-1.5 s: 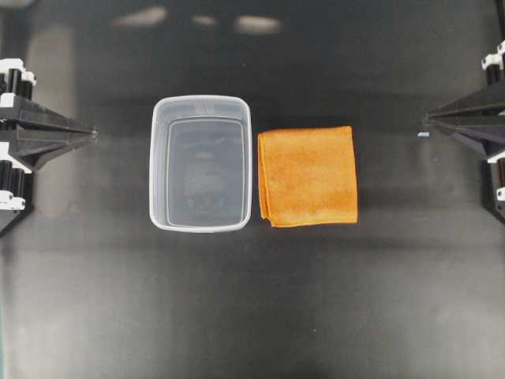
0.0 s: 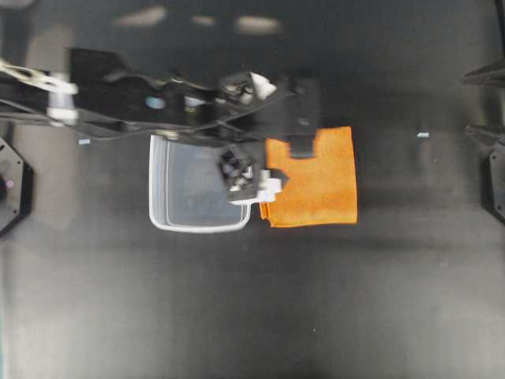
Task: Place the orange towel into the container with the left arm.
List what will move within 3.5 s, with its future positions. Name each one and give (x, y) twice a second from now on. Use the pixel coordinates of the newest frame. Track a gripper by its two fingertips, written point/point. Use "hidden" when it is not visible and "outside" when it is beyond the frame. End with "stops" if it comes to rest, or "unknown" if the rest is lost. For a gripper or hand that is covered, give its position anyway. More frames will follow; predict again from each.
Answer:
orange towel: (308, 177) (308, 177) (309, 180) (306, 178) (282, 161) (223, 156) (218, 157) (208, 166)
robot's left gripper: (284, 125)/(287, 182) (316, 147)/(316, 196) (311, 172)/(310, 198) (331, 174)/(330, 182) (250, 145)/(250, 155) (210, 140)/(209, 150) (206, 135)/(206, 159) (208, 119)/(207, 175)

